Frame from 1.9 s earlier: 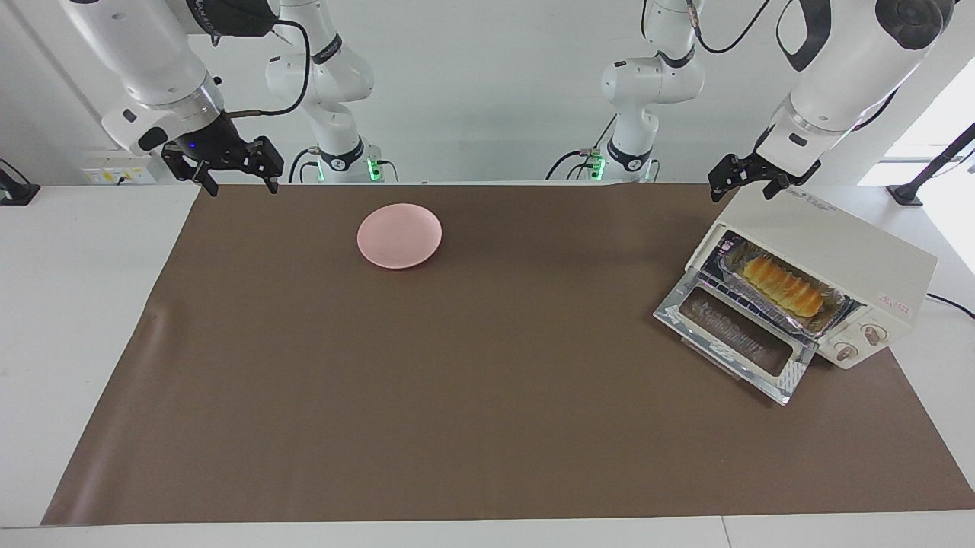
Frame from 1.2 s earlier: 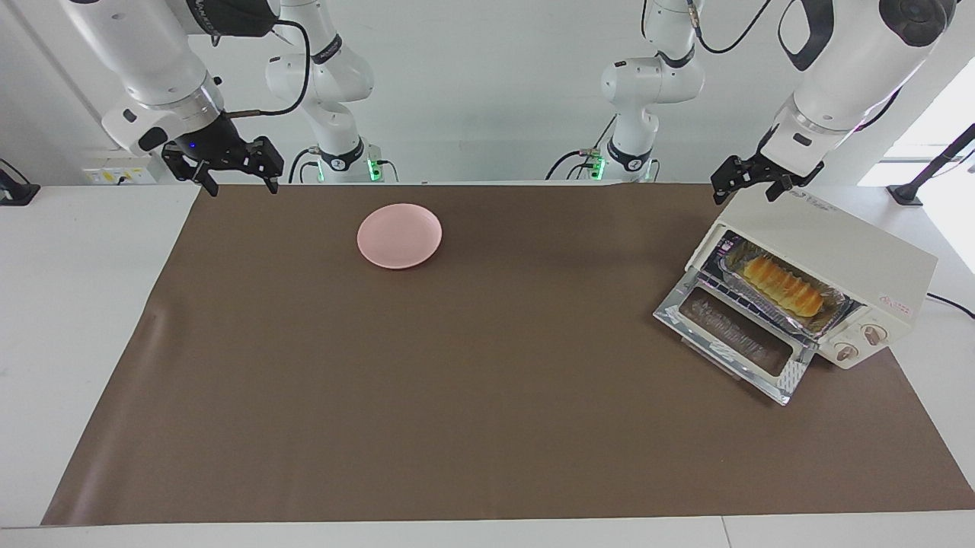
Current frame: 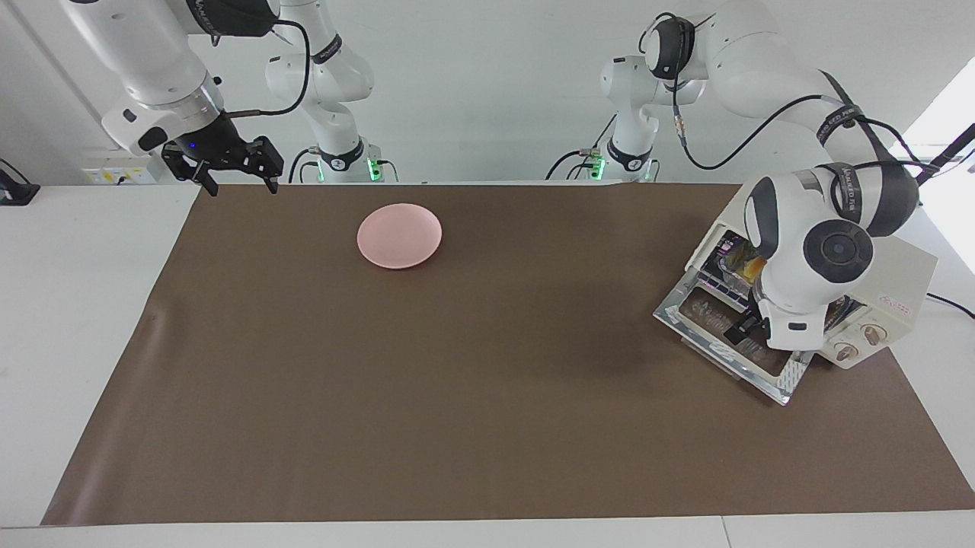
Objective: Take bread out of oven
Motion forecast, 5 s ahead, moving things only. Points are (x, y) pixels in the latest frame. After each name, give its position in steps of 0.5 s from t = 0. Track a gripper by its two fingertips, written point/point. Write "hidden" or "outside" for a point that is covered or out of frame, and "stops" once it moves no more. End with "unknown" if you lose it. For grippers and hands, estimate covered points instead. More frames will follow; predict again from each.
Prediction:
foil tray: (778, 285) (778, 285) (778, 285) (778, 285) (777, 289) (777, 289) (758, 318) (623, 313) (545, 312) (538, 314) (535, 314)
golden ridged bread: (782, 285) (782, 285) (782, 285) (782, 285) (778, 290) (777, 291) (762, 321) (623, 319) (544, 318) stops
robot's left gripper: (739, 333)/(774, 301) (753, 336)/(780, 299) (745, 334)/(769, 298) (740, 334)/(765, 299) (747, 320)/(755, 308) (751, 313)/(751, 312) (731, 330)/(731, 329) (574, 318)/(574, 318) (505, 310)/(506, 310) (495, 312)/(517, 310) (621, 278)/(667, 263)

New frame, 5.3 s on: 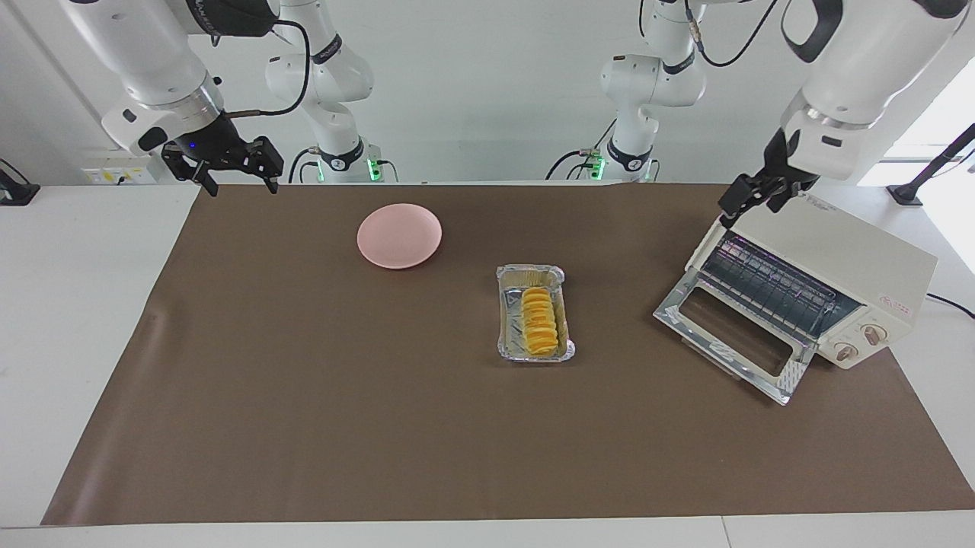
foil tray: (535, 314) (535, 314) (535, 314) (535, 314) (535, 314) (512, 322) (464, 336) (399, 348) (379, 349) stops
golden ridged bread: (538, 321) (538, 321) (538, 321) (538, 321) (538, 321) (516, 331) (470, 345) (409, 357) (392, 356) stops
robot's left gripper: (737, 218)/(780, 203) (749, 209)/(793, 198) (730, 211)/(775, 202) (730, 208)/(777, 200) (729, 203)/(776, 201) (714, 206)/(762, 203) (714, 210)/(763, 207) (708, 218)/(759, 217) (701, 220)/(753, 221) (704, 220)/(756, 220) (726, 219)/(776, 216)
robot's right gripper: (216, 191)/(272, 189) (258, 218)/(312, 212) (418, 271)/(463, 266) (476, 298)/(515, 301) (488, 302)/(513, 306) (495, 312)/(496, 312) (410, 332)/(411, 332) (357, 338)/(358, 338) (350, 334)/(369, 333) (359, 329)/(401, 329) (364, 339)/(402, 342)

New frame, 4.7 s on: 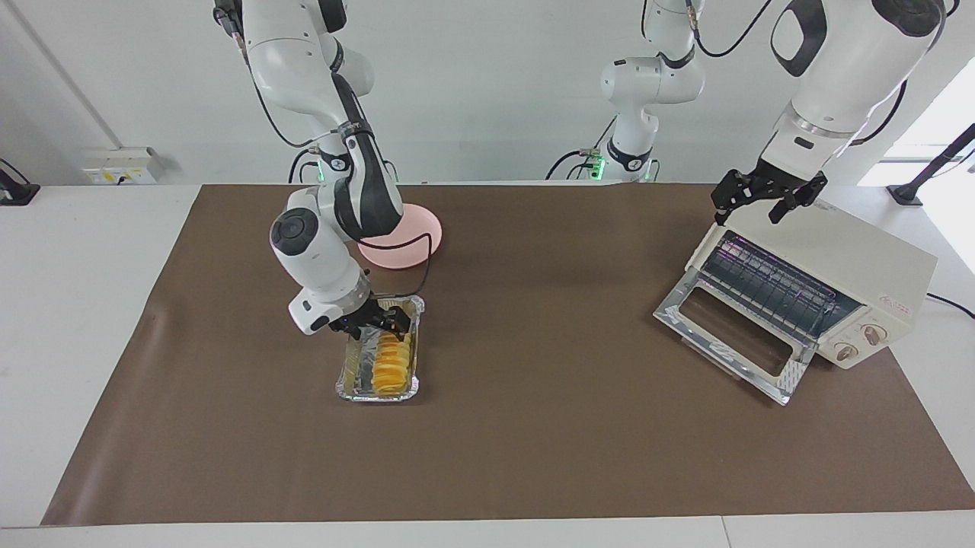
golden ridged bread: (392, 356) (391, 357) (387, 348) (389, 289) (400, 243) stops
robot's right gripper: (359, 336)/(400, 338) (371, 341)/(398, 342) (383, 340)/(388, 340) (383, 268)/(387, 269) (399, 213)/(402, 213) (393, 216)/(396, 217) (385, 223)/(403, 226) (344, 221)/(386, 225) (267, 237)/(320, 232) (252, 226)/(305, 219) (232, 208)/(287, 203)

